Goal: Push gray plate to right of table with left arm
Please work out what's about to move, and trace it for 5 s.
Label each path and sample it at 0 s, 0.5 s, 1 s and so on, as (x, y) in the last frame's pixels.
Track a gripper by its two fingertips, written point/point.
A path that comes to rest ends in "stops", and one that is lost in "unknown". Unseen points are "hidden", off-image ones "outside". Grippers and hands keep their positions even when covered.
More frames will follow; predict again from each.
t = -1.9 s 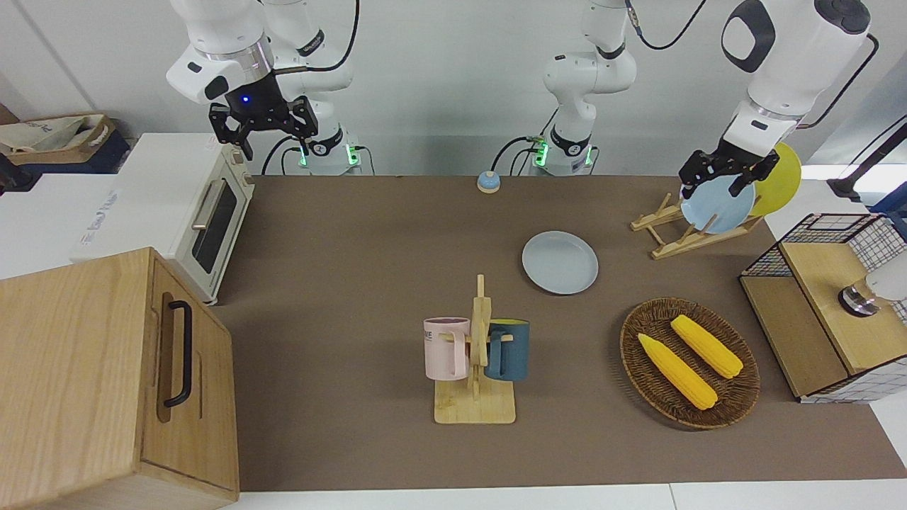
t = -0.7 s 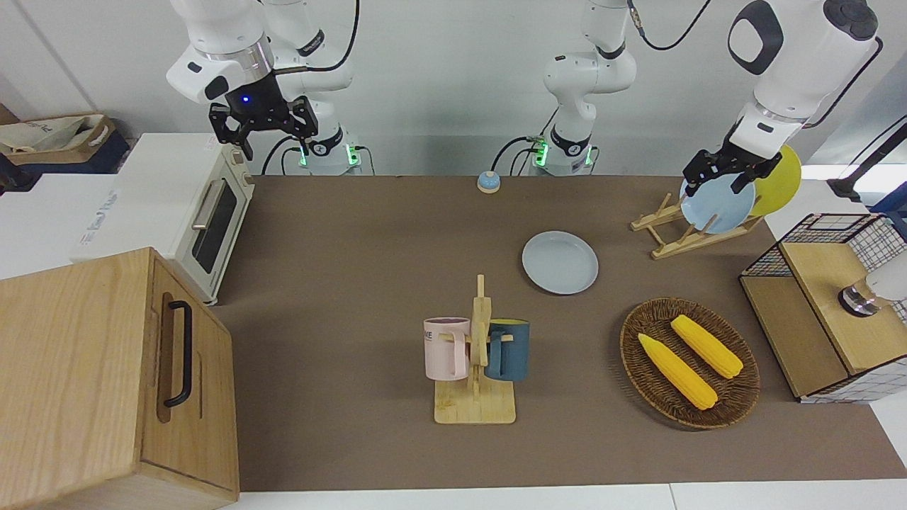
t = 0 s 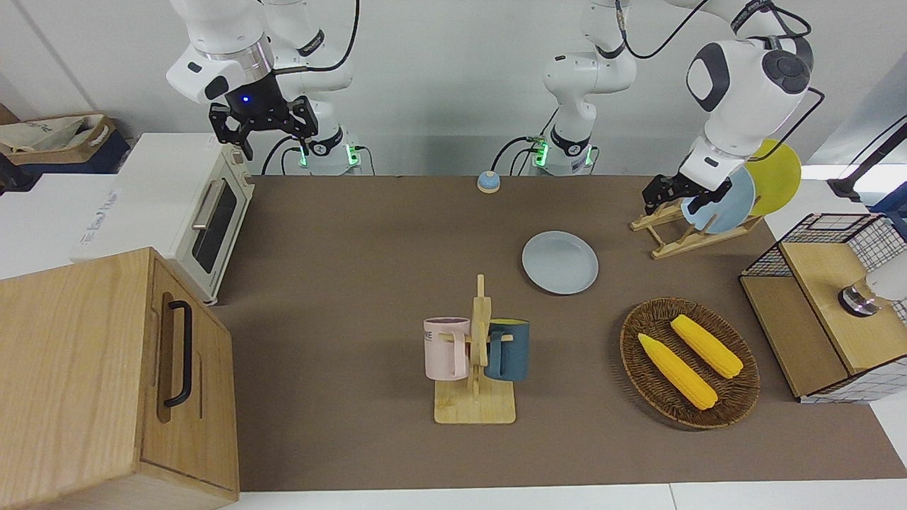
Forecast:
gray plate: (560, 262) (560, 262) (560, 262) (560, 262) (560, 262) (560, 262) (558, 262) (552, 264) (548, 265) (513, 262) (478, 263)
robot's left gripper: (650, 211)/(689, 210) (626, 224)/(661, 222) (593, 239)/(626, 234) (589, 244)/(621, 239) (582, 254)/(613, 249) (577, 259)/(606, 253) (583, 260)/(593, 258) (585, 259)/(586, 259) (578, 258)/(579, 258) (540, 254)/(541, 254) (507, 253)/(508, 253)

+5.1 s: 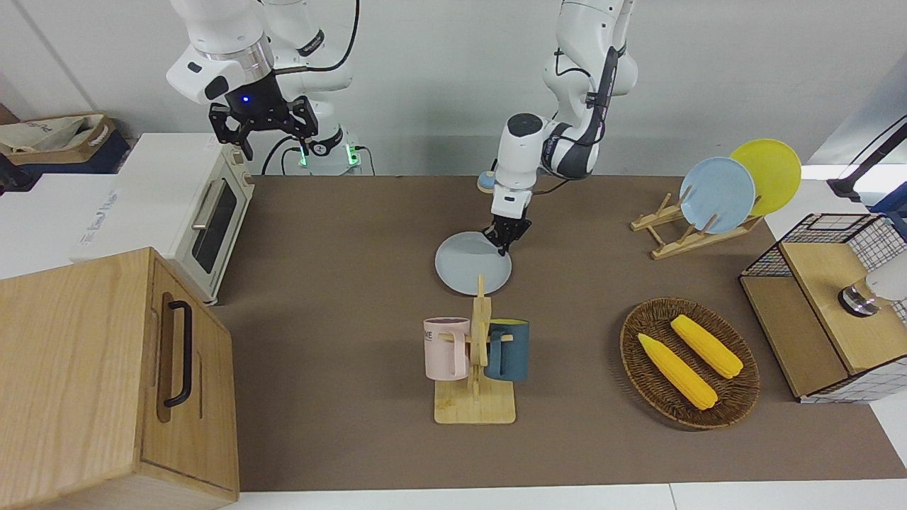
gray plate: (473, 264) (434, 261) (406, 258) (382, 255) (366, 251) (361, 249) stops
robot's left gripper: (504, 254)/(505, 254) (464, 250)/(465, 250) (432, 245)/(433, 244) (410, 243)/(411, 243) (396, 238)/(397, 238) (390, 237)/(393, 236) (383, 242)/(401, 235) (387, 246)/(416, 232) (400, 234)/(432, 218) (451, 222)/(489, 206) (542, 220)/(584, 206)

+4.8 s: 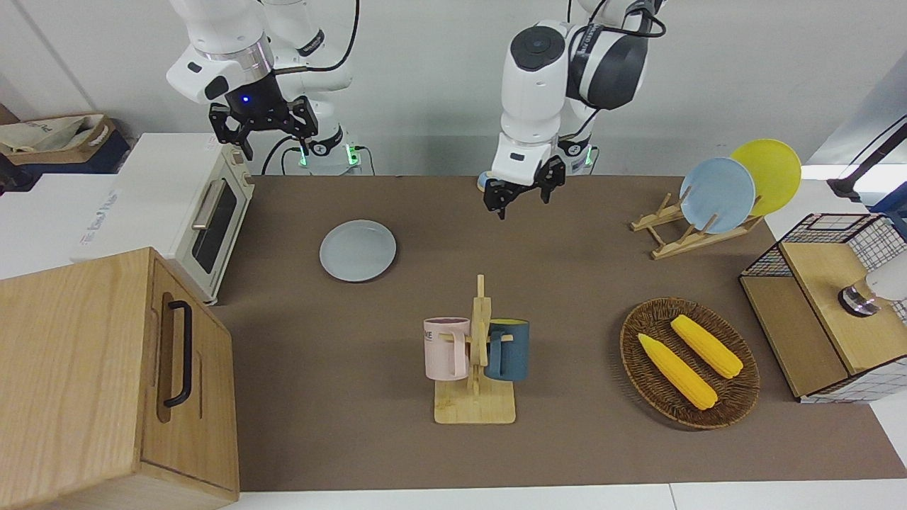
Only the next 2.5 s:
robot's left gripper: (509, 216)/(549, 201) (586, 227)/(628, 214) (635, 231)/(676, 219) (638, 250)/(681, 242) (641, 253)/(685, 250) (646, 252)/(690, 248)

